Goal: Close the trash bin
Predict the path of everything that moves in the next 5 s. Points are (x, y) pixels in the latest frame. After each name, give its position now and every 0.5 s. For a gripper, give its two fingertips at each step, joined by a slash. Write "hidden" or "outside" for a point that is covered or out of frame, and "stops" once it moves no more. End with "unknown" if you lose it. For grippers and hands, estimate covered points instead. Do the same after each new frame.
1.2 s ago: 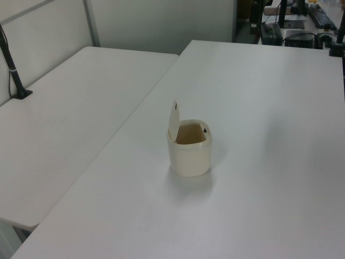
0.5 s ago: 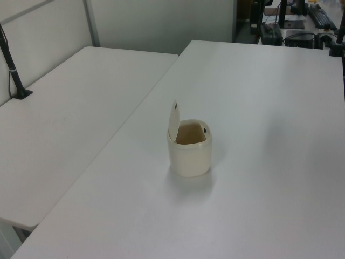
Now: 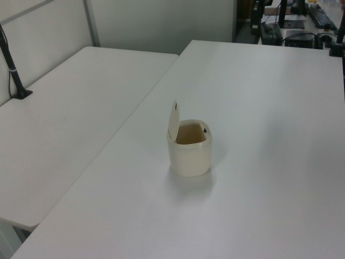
cream trash bin lid: (174, 121) (174, 121) (174, 121) (174, 121) (174, 121) (174, 121) (177, 122) (184, 125) (188, 130) stops
gripper: (257, 31)/(255, 35) (254, 35)/(254, 36) (216, 55)/(216, 55) (183, 72)/(183, 72) (169, 90)/(169, 90) (166, 97)/(166, 98) (173, 105)/(173, 105) (191, 111)/(191, 111) (198, 121)/(198, 122) (198, 127)/(199, 127) (198, 127)/(198, 127)

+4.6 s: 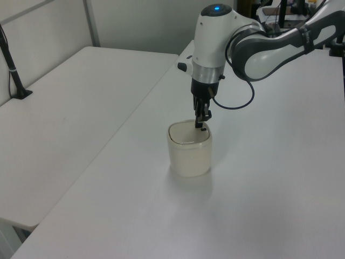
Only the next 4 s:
gripper: (199, 127)/(199, 127) (198, 126)/(198, 127) (209, 87)/(209, 87) (237, 49)/(237, 49) (251, 37)/(251, 37) (253, 31)/(249, 40) (255, 28)/(249, 39) (260, 28)/(253, 39) (260, 27)/(253, 38)

